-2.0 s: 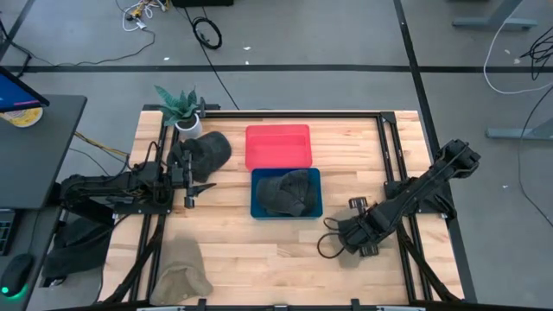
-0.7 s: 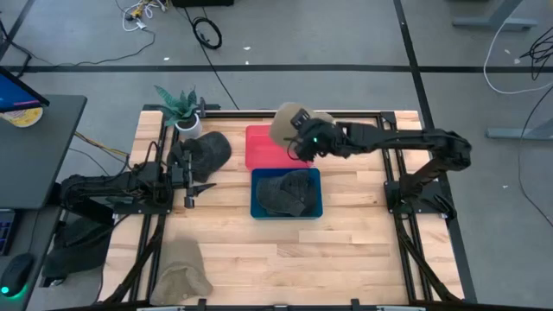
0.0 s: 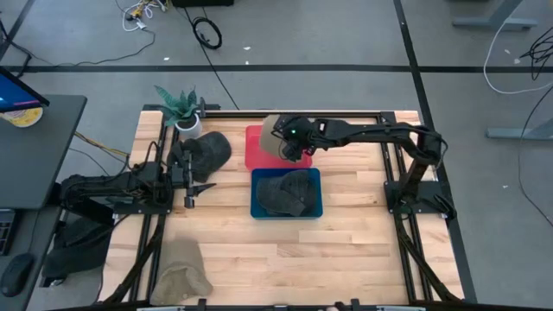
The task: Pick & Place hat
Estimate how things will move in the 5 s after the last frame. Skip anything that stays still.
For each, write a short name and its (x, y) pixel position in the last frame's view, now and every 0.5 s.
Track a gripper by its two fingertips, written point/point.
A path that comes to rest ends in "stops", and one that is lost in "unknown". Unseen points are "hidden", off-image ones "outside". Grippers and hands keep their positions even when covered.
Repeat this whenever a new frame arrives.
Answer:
beige cap: (283, 137) (279, 149) (279, 151) stops
robot's right gripper: (285, 134)/(285, 134) (280, 147)/(280, 147) (278, 152)/(277, 152) (278, 152)/(274, 148) (277, 140)/(278, 129) (272, 158)/(273, 147) (305, 180)/(305, 169) (334, 196)/(331, 184) (348, 191)/(344, 180) (354, 189)/(351, 177) (346, 197)/(344, 186)

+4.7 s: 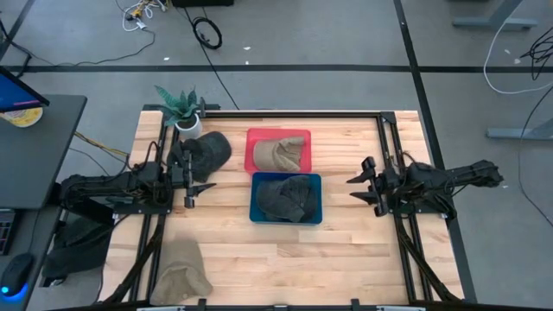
robot's left gripper: (215, 171)/(216, 183) (215, 171)/(216, 183) (215, 170)/(216, 183) (214, 165)/(216, 177) (206, 150)/(212, 160) (202, 167)/(198, 179) (159, 186)/(145, 198) (139, 223)/(123, 234) (199, 263)/(188, 277) (202, 269)/(195, 284) (184, 269)/(182, 283)

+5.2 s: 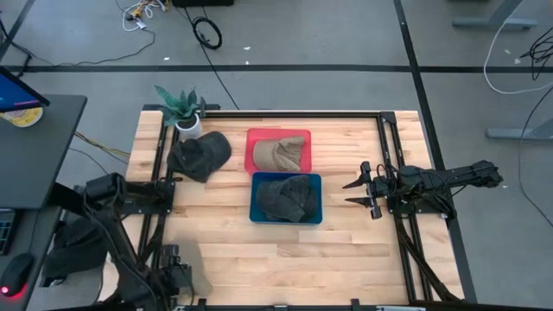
beige cap: (181, 273) (181, 273) (181, 273) (182, 272) (186, 265) (210, 227) (230, 199) (248, 178) (266, 157) (275, 150) (279, 152)
robot's left gripper: (179, 266)/(179, 280) (178, 261)/(179, 274) (174, 264)/(175, 276) (174, 261)/(175, 272) (181, 258)/(181, 259) (213, 223)/(213, 223) (226, 190)/(226, 190) (250, 165)/(250, 165) (263, 141)/(263, 141) (275, 143)/(274, 143) (282, 138)/(277, 140)

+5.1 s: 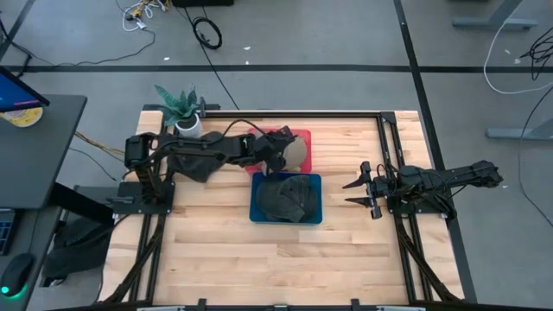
robot's left gripper: (284, 137)/(277, 141) (260, 134)/(258, 144) (263, 151)/(265, 156) (262, 168)/(262, 168) (256, 161)/(256, 161) (249, 170)/(250, 170) (222, 160)/(222, 161) (206, 165)/(206, 166) (209, 172)/(209, 173) (195, 166)/(200, 175) (192, 163)/(200, 174)

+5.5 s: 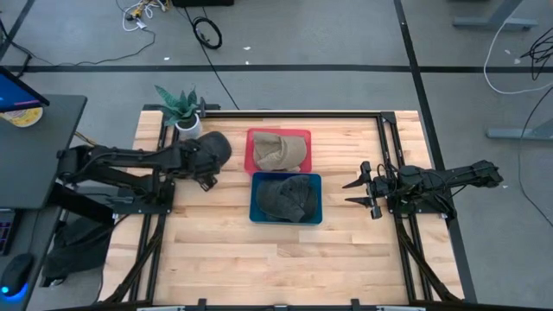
black cap: (200, 156) (202, 154) (208, 156) (227, 168) (257, 186) (281, 195) (287, 199) (291, 194) stops
robot's left gripper: (193, 161)/(202, 171) (193, 164)/(198, 168) (204, 162)/(204, 163) (218, 165)/(218, 165) (247, 186)/(247, 186) (269, 194)/(269, 194) (276, 207)/(276, 207) (278, 198)/(278, 198) (277, 201)/(277, 206) (279, 198)/(279, 210) (286, 201)/(286, 213)

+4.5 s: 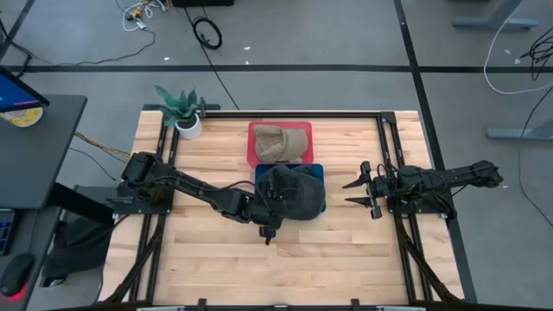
black cap: (292, 194) (293, 194) (293, 194) (292, 190) (292, 186) (291, 181) (293, 189) (290, 200) stops
blue plastic bin: (289, 188) (289, 188) (289, 188) (290, 186) (291, 184) (291, 181) (291, 190) (286, 201) stops
robot's left gripper: (279, 198)/(279, 210) (286, 201)/(286, 213) (286, 201)/(286, 210) (290, 193)/(290, 193) (284, 186)/(284, 186) (285, 192)/(285, 192) (283, 201)/(283, 202) (280, 205)/(281, 211) (282, 195)/(283, 206) (274, 220)/(271, 231) (283, 217)/(280, 228)

